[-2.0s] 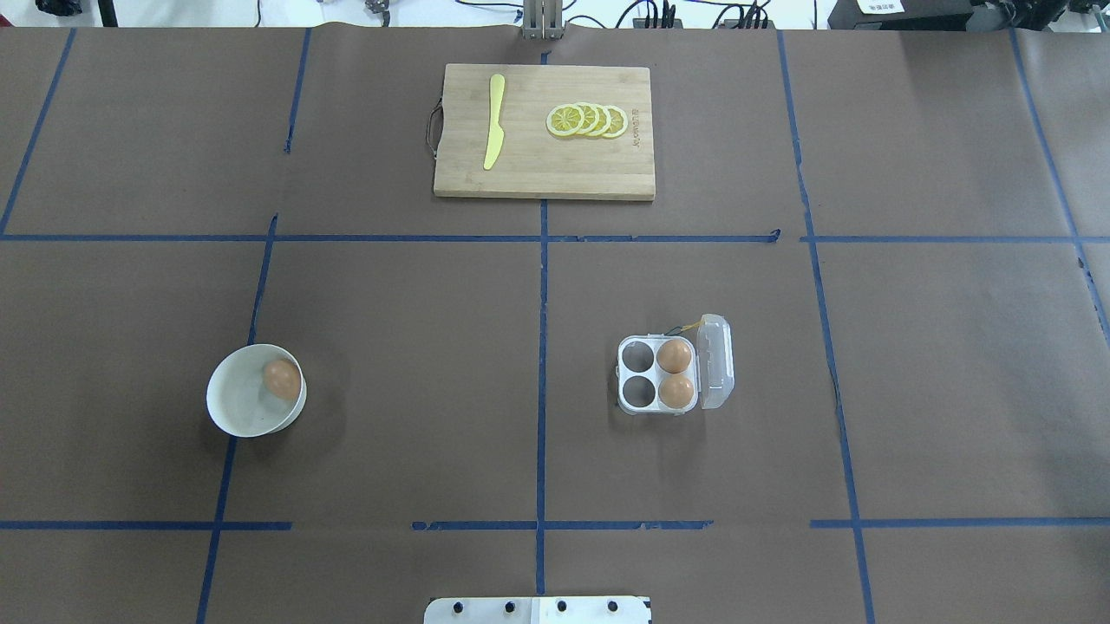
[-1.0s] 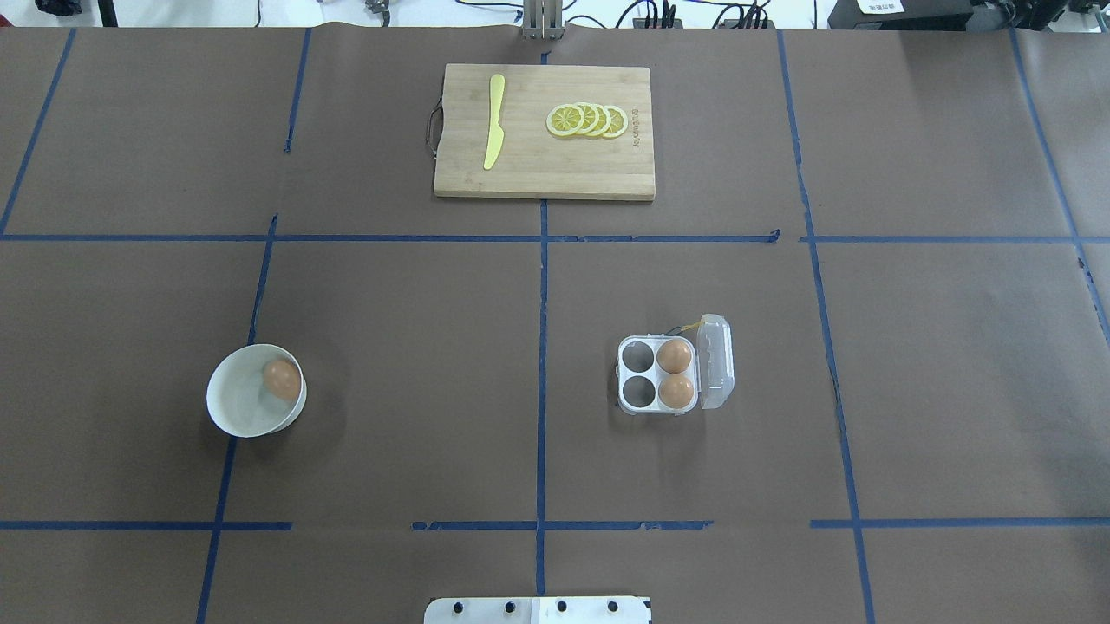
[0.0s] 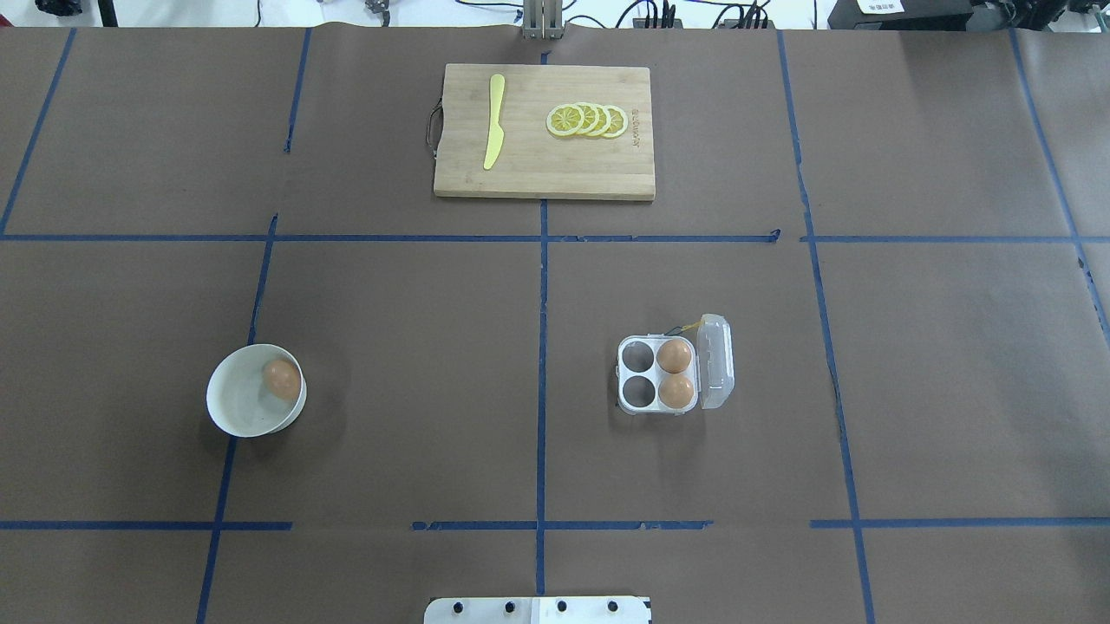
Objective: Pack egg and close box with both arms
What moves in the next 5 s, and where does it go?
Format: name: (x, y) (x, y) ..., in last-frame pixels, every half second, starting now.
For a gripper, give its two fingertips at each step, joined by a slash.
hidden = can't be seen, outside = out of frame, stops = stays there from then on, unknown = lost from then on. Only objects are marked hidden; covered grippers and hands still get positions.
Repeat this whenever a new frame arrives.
robot's left gripper: outside outside outside/(32, 232) (133, 320)/(193, 302) (224, 387)/(278, 359) (249, 398)/(291, 373) (257, 402)/(292, 381) (260, 402)/(295, 381) (262, 400)/(297, 380) (260, 403)/(295, 383) (263, 397)/(288, 383)

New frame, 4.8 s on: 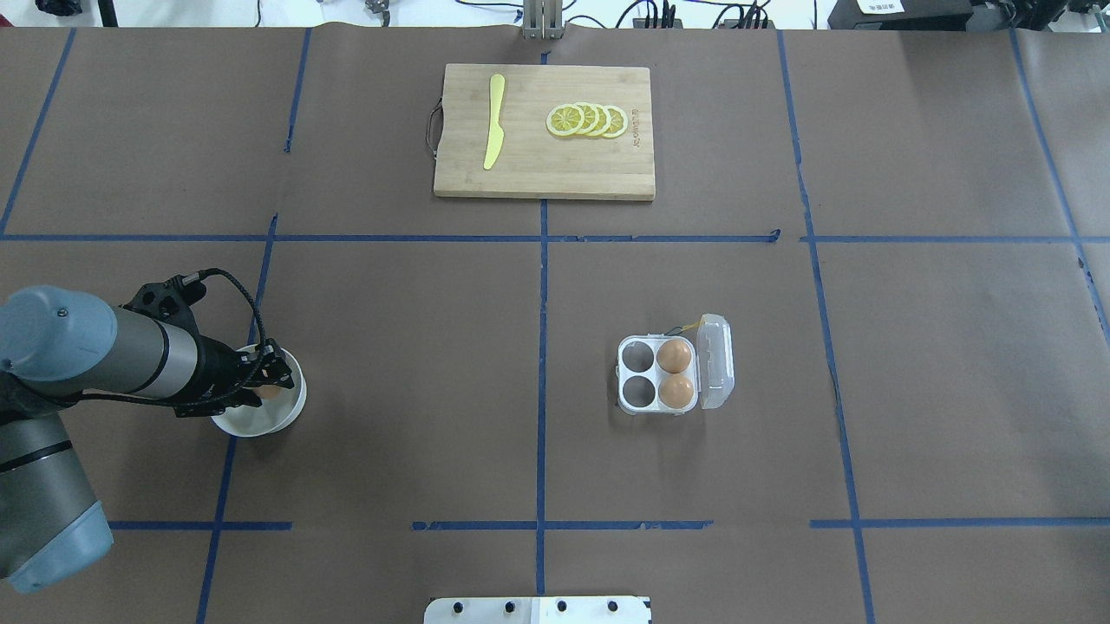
brown egg: (267, 380) (261, 357) (281, 355) (279, 355) (272, 359) (269, 363) (281, 361) (283, 362) (277, 365) (275, 361) (294, 350)
white bowl: (257, 390) (262, 373) stops
robot's left gripper: (260, 401)/(292, 382) (274, 391)/(278, 389) (271, 393)/(278, 390) (259, 398)/(291, 380) (250, 392)/(285, 372) (243, 374)/(287, 350) (242, 367)/(289, 343) (252, 366)/(296, 343) (260, 372)/(296, 354) (267, 370)/(296, 355) (272, 354)/(303, 338)

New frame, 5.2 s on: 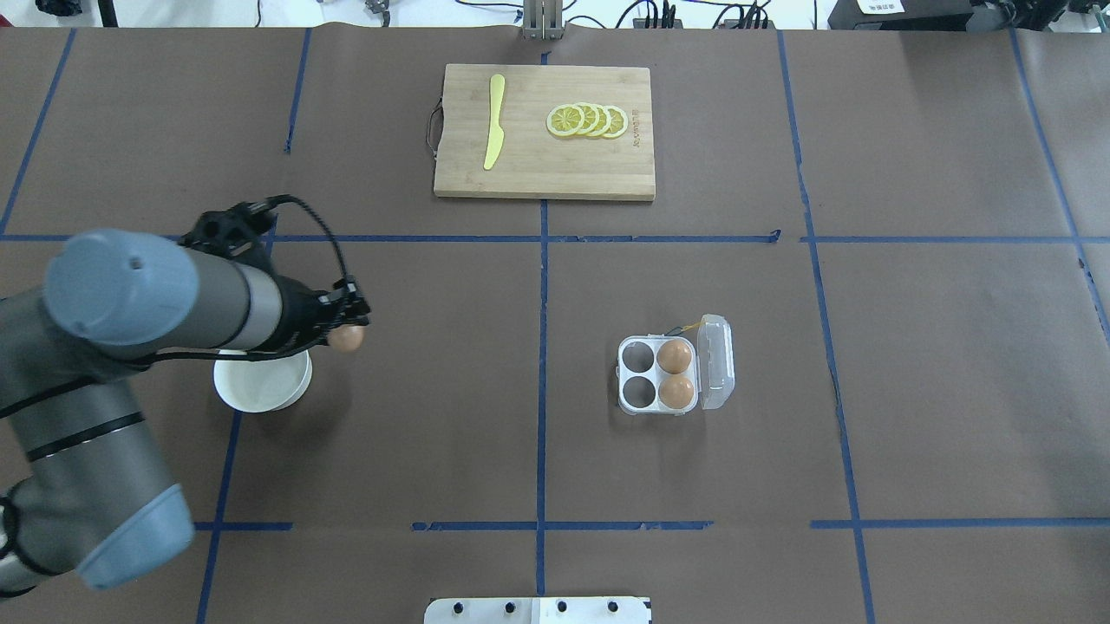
brown egg: (345, 335) (522, 351) (623, 357) (641, 361) (653, 363) (642, 355) (640, 354) (640, 354) (640, 354) hidden (640, 354)
robot's left gripper: (326, 339)/(358, 322) (515, 354)/(547, 339) (606, 361)/(638, 348) (628, 372)/(661, 360) (620, 376)/(668, 357) (609, 375)/(659, 358) (508, 344)/(561, 335) (311, 246)/(366, 251) (109, 174)/(167, 197) (30, 147)/(88, 178) outside/(14, 174)
robot's right gripper: outside outside outside outside outside outside outside (1069, 308)/outside (806, 319)/(867, 331) (594, 346)/(659, 367) (639, 246)/(712, 285)

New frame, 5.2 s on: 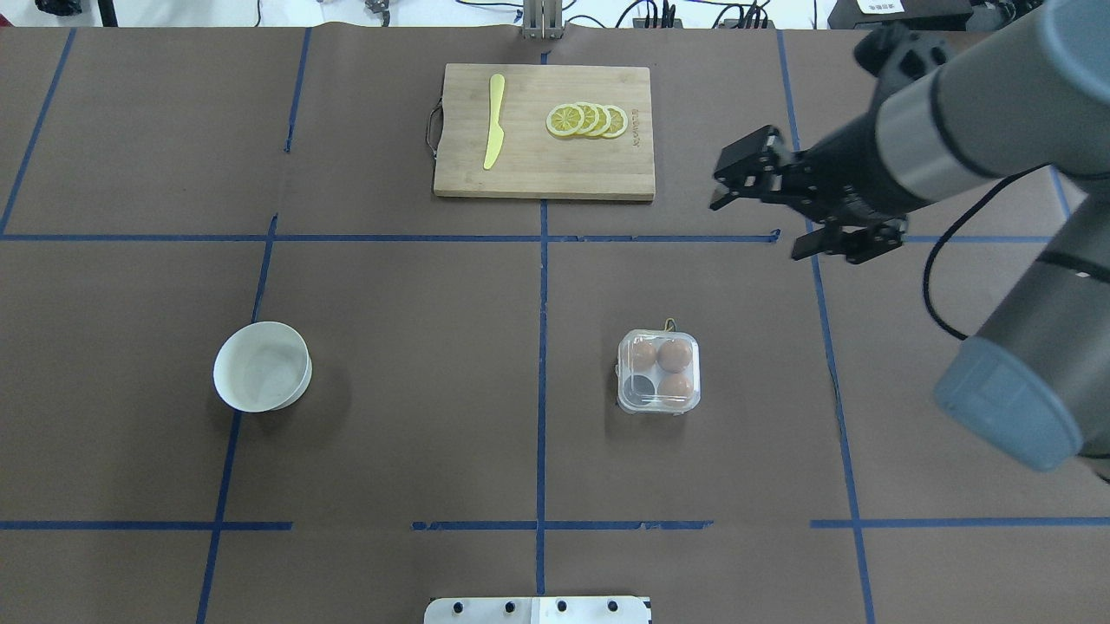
robot's right gripper: (719, 207)/(792, 252) (999, 231)/(1078, 250) outside outside outside outside outside outside outside outside outside

